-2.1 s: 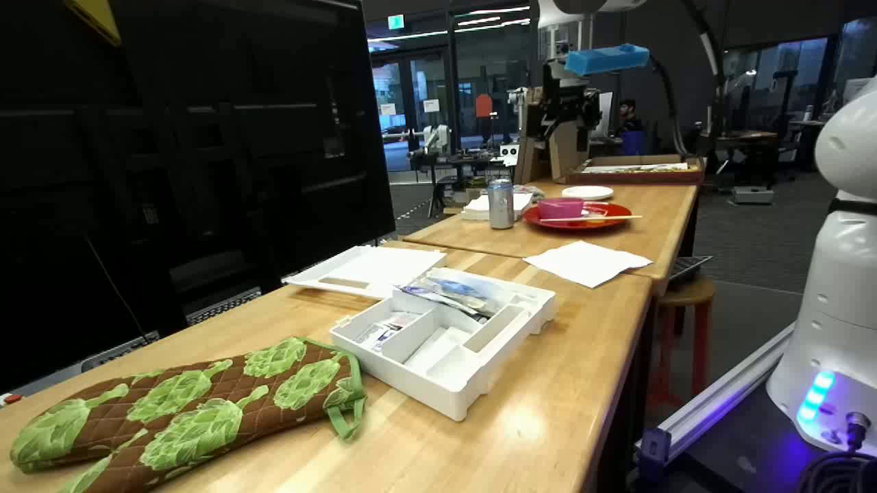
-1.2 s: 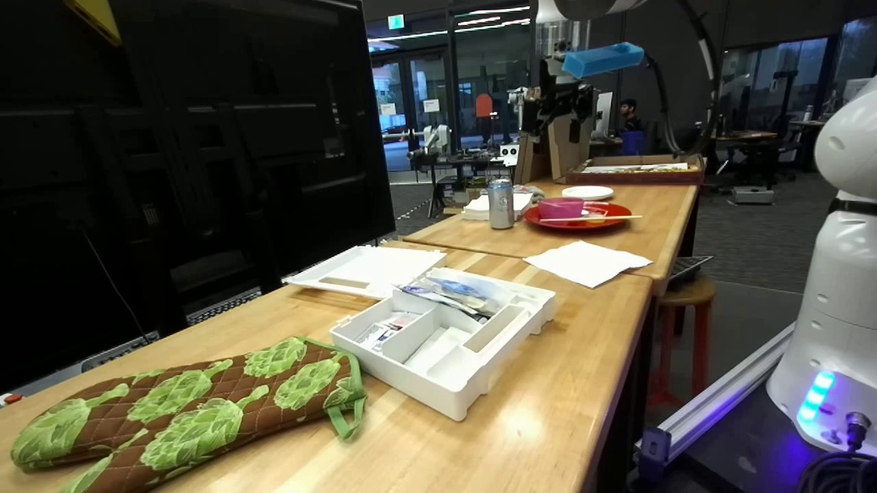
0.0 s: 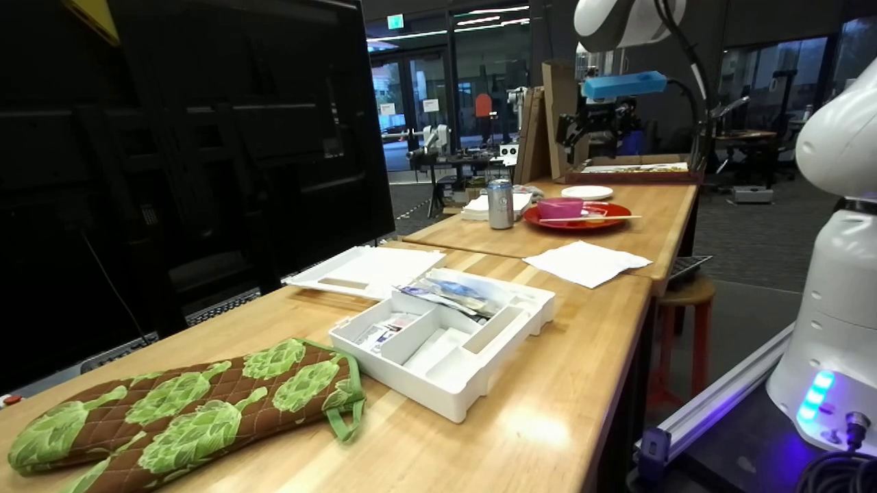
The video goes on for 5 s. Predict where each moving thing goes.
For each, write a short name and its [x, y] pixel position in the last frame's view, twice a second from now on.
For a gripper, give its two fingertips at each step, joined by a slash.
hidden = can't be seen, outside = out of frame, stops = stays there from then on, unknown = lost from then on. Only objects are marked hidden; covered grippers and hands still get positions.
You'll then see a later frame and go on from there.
gripper: [609, 160]/[572, 165] [608, 162]/[571, 167] [600, 186]/[562, 180] [585, 206]/[550, 193] [584, 216]/[550, 203] [599, 208]/[565, 194] [610, 198]/[575, 188] [611, 192]/[576, 184] [607, 196]/[570, 189] [601, 189]/[565, 182] [592, 194]/[558, 190]

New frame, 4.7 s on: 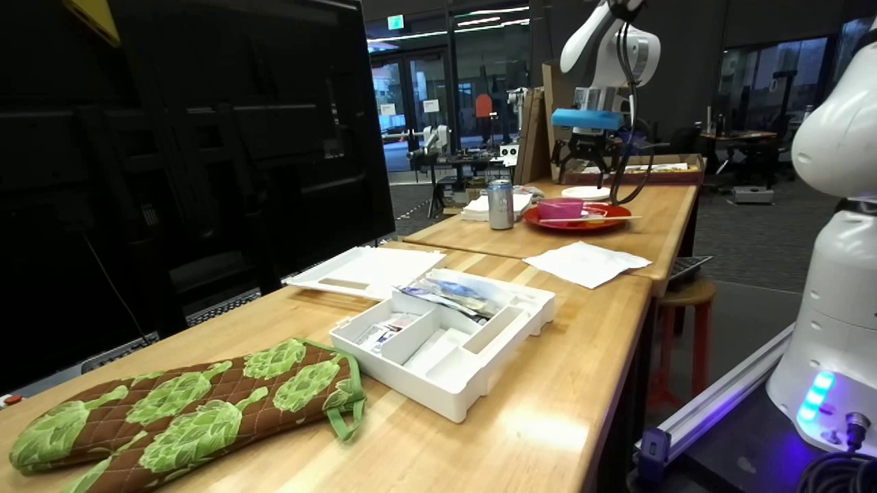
pink plastic bowl: [560, 210] [560, 210] [560, 210] [560, 210] [558, 210] [555, 208] [560, 189] [575, 170] [578, 165] stops
gripper: [598, 190]/[562, 184] [591, 198]/[557, 194] [592, 206]/[559, 201] [591, 215]/[565, 212] [580, 216]/[574, 216] [575, 211]/[574, 211] [578, 195]/[576, 195] [598, 173]/[597, 172] [597, 170]/[596, 169] stops

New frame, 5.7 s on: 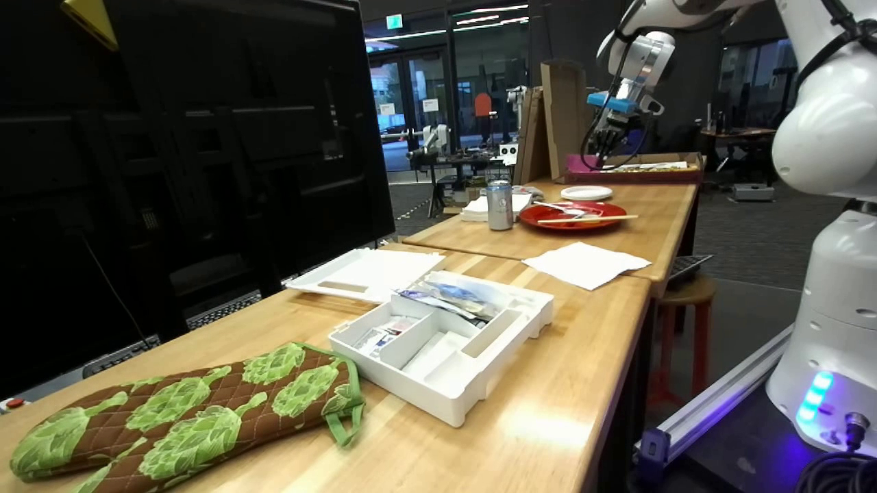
pink plastic bowl: [584, 166] [585, 173] [583, 182] stops
gripper: [598, 167]/[597, 167] [600, 176]/[599, 176] [596, 185]/[595, 184] [600, 188]/[590, 184] [605, 180]/[584, 172] [611, 168]/[582, 158] [610, 177]/[575, 175] [608, 177]/[575, 185] [604, 176]/[573, 185] [593, 175]/[570, 188] [577, 181]/[565, 196]

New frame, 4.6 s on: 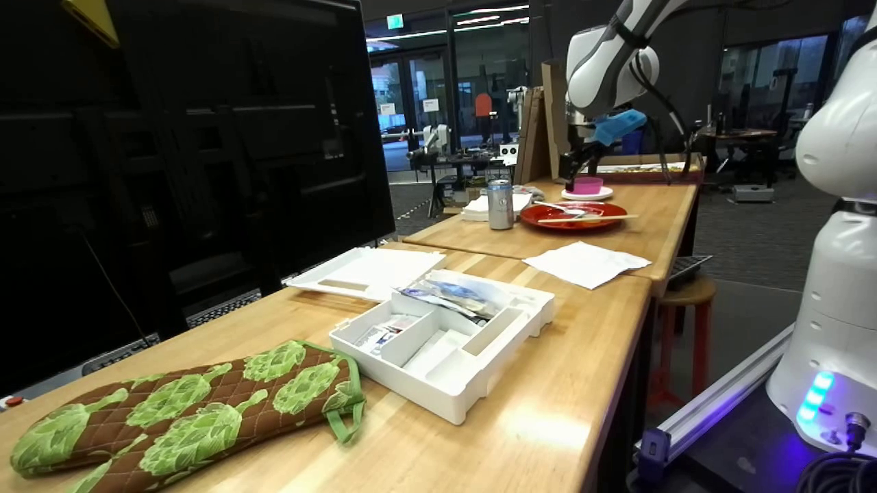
gripper: [591, 177]/[570, 191] [574, 183]/[563, 197] [566, 191]/[554, 202] [569, 200]/[558, 211] stops

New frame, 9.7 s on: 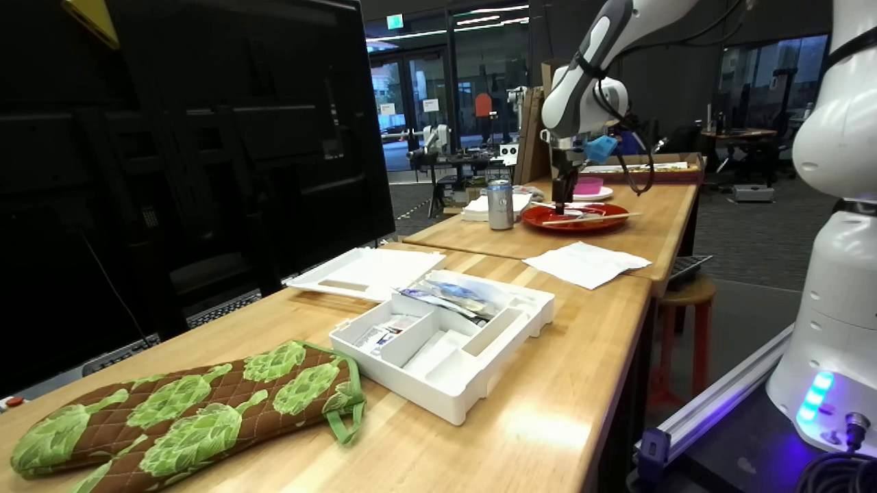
white plastic fork: [559, 208] [559, 208] [559, 208] [559, 208] [559, 208] [559, 208] [558, 208] [557, 208] [556, 200] [556, 190] [564, 177]
gripper: [568, 203]/[560, 214] [568, 201]/[560, 212] [568, 203]/[560, 213] [567, 206]/[560, 215] [566, 207]/[560, 214] [566, 206]/[560, 213] [566, 208]/[560, 215] [563, 212]/[561, 214] [561, 212]/[561, 213] [561, 197]/[560, 197] [573, 163]/[572, 164]

